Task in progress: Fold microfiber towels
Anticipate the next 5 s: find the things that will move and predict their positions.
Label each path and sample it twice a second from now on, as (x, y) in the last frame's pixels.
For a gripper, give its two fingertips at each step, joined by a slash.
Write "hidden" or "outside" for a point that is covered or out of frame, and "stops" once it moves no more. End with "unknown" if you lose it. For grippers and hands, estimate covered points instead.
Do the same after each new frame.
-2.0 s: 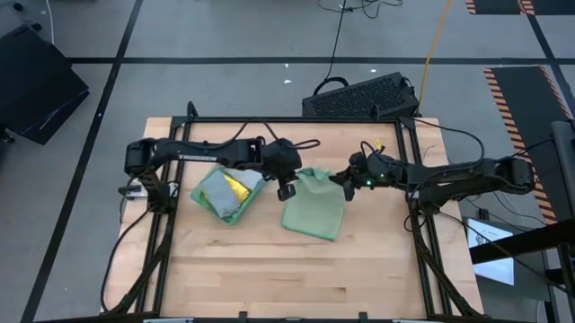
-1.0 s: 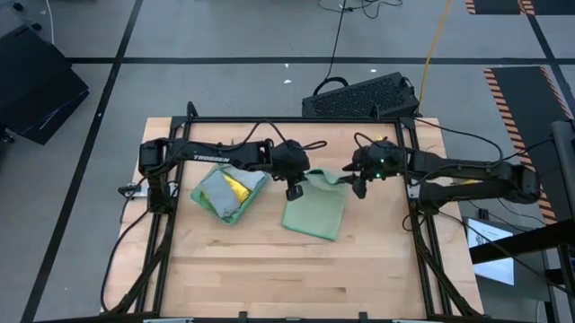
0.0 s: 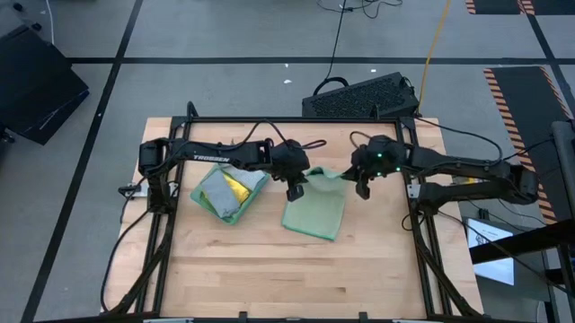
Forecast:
light green microfiber towel: (315, 204) (322, 205) (319, 176) (318, 174) (319, 180) (319, 186) (319, 188) stops
robot's left gripper: (307, 180)/(307, 180) (320, 190)/(320, 190) (310, 144)/(310, 144) (322, 183)/(322, 183) (310, 156)/(310, 157) (307, 162)/(307, 162) (300, 164)/(301, 164) (299, 171)/(300, 172) (306, 156)/(306, 157) (300, 177)/(300, 178) (298, 182)/(298, 182)
robot's right gripper: (341, 178)/(341, 177) (353, 183)/(353, 183) (351, 150)/(351, 150) (373, 162)/(373, 162) (346, 160)/(346, 160) (344, 163)/(344, 163) (343, 174)/(343, 174) (341, 179)/(341, 179) (348, 165)/(348, 165) (344, 186)/(344, 186) (338, 198)/(338, 198)

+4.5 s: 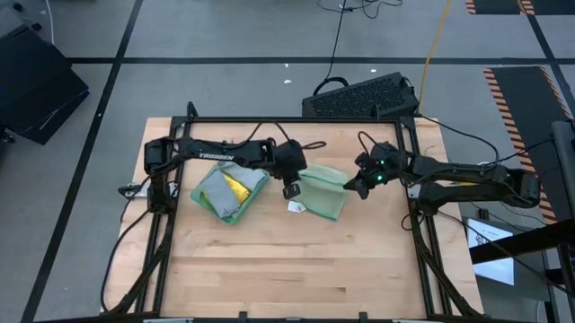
light green microfiber towel: (320, 190) (320, 191) (320, 191) (320, 190) (320, 191) (318, 197) (316, 200) (316, 201) (316, 201) (317, 202) (319, 206)
robot's left gripper: (300, 177)/(300, 178) (298, 182)/(298, 182) (299, 182)/(300, 185) (297, 174)/(299, 184) (309, 189)/(310, 190) (309, 218)/(309, 218) (319, 213)/(320, 213) (304, 164)/(307, 175) (299, 167)/(299, 177) (299, 177)/(298, 186) (298, 192)/(298, 193)
robot's right gripper: (344, 186)/(344, 186) (338, 198)/(338, 198) (335, 205)/(336, 204) (337, 205)/(338, 204) (331, 193)/(332, 191) (350, 202)/(350, 202) (353, 196)/(354, 195) (342, 188)/(347, 183) (342, 178)/(347, 175) (342, 176)/(349, 174) (335, 180)/(343, 179)

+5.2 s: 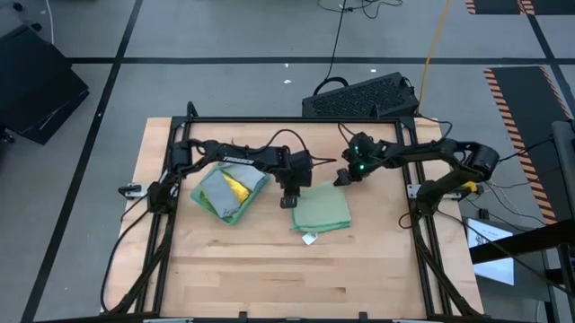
robot's left gripper: (299, 195)/(299, 196) (299, 192)/(299, 192) (305, 190)/(305, 190) (305, 191)/(305, 192) (305, 188)/(305, 189) (305, 182)/(305, 183) (309, 206)/(309, 206) (310, 216)/(310, 218) (316, 214)/(318, 221) (323, 207)/(324, 209) (324, 204)/(325, 205)
robot's right gripper: (333, 185)/(340, 183) (333, 185)/(334, 185) (342, 179)/(347, 176) (336, 174)/(340, 171) (336, 177)/(337, 175) (342, 177)/(342, 177) (346, 197)/(346, 197) (345, 207)/(346, 206) (346, 213)/(347, 207) (348, 210)/(349, 204) (352, 211)/(352, 209)

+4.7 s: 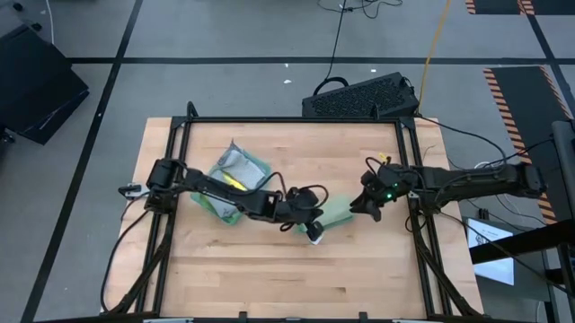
light green microfiber towel: (324, 214) (324, 214) (324, 214) (324, 214) (324, 214) (324, 214) (324, 217) (327, 200) (323, 195) (320, 189) (316, 184)
robot's left gripper: (323, 212)/(323, 212) (329, 206)/(329, 206) (323, 223)/(323, 223) (324, 215)/(325, 217) (311, 197)/(316, 206) (306, 207)/(312, 215) (309, 217)/(309, 218) (315, 202)/(315, 203) (316, 195)/(316, 196) (312, 187)/(312, 188) (307, 173)/(307, 174)
robot's right gripper: (349, 210)/(350, 205) (346, 206)/(346, 205) (343, 205)/(343, 205) (343, 210)/(343, 210) (341, 211)/(341, 211) (337, 203)/(337, 203) (341, 187)/(342, 186) (339, 186)/(342, 181) (328, 186)/(326, 176) (321, 186)/(316, 176) (316, 178)/(315, 177)

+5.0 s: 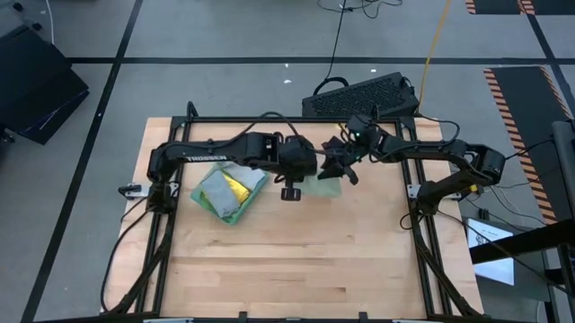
light green microfiber towel: (316, 184) (306, 165) (305, 163) (305, 160) (304, 159) (269, 160) (251, 151) (245, 162) (242, 170) stops
robot's left gripper: (307, 173)/(307, 174) (278, 145)/(283, 156) (295, 119)/(301, 134) (298, 142)/(299, 154) (291, 151)/(291, 151) (262, 152)/(262, 153) (242, 137)/(243, 138) (226, 155)/(226, 156) (231, 167)/(231, 168) (234, 165)/(234, 165) (235, 166)/(235, 167)
robot's right gripper: (316, 178)/(315, 177) (314, 162)/(314, 161) (312, 157)/(312, 156) (312, 154)/(311, 154) (311, 154)/(311, 153) (312, 159)/(310, 153) (312, 158)/(310, 153) (312, 157)/(311, 153) (312, 158)/(311, 154) (312, 158)/(311, 154) (291, 158)/(290, 152)

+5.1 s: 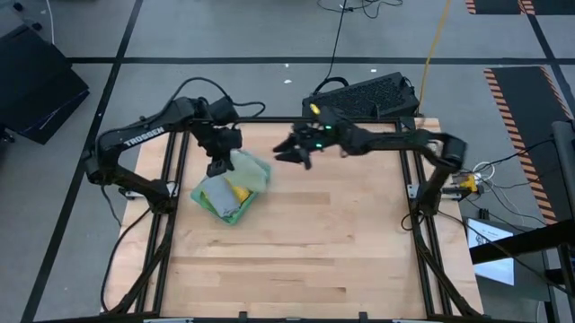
robot's left gripper: (233, 168)/(233, 168) (232, 167)/(232, 168) (231, 165)/(231, 166) (230, 159)/(230, 160) (232, 164)/(233, 165) (228, 164)/(229, 165) (232, 162)/(233, 164) (229, 139)/(233, 149) (235, 142)/(239, 147) (235, 162)/(236, 162) (244, 152)/(245, 153)
robot's right gripper: (278, 157)/(277, 150) (253, 167)/(251, 159) (247, 181)/(246, 171) (249, 172)/(249, 172) (253, 173)/(254, 171) (258, 165)/(259, 160) (255, 170)/(255, 169) (255, 171)/(255, 171) (253, 171)/(253, 171) (258, 157)/(258, 157) (289, 143)/(289, 143)

